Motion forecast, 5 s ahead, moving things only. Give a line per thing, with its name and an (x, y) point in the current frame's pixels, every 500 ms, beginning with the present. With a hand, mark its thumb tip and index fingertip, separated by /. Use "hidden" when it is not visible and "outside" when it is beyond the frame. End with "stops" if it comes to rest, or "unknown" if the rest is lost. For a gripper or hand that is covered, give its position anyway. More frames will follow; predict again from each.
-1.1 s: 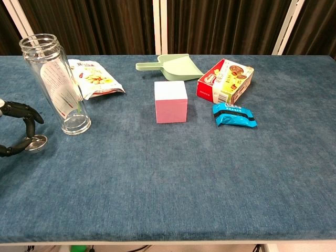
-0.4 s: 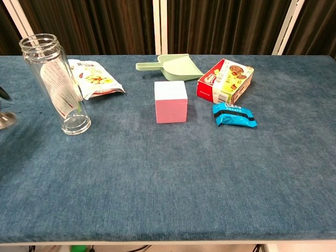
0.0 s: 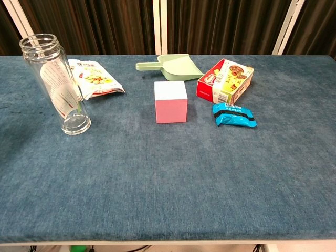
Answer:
round metal tea strainer: hidden hidden (25, 26) (37, 40) (39, 43) (41, 47) (41, 49) stops
left black robot hand: outside outside (18, 17)/(17, 13) (29, 30)/(28, 26) (32, 34)/(31, 30) (31, 31)/(25, 22) (26, 21)/(14, 11) (19, 16)/(16, 18) (13, 19)/(28, 36) (23, 33)/(31, 45) (25, 42)/(32, 46)

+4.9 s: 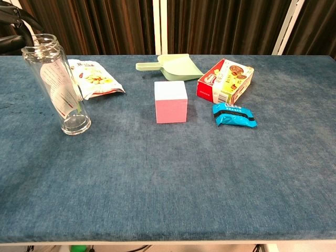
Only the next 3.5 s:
left black robot hand: (25, 40)/(32, 46) (29, 47)/(34, 46) (30, 49)/(34, 46) (29, 47)/(33, 46) (28, 45)/(33, 46) (24, 40)/(32, 45) outside outside

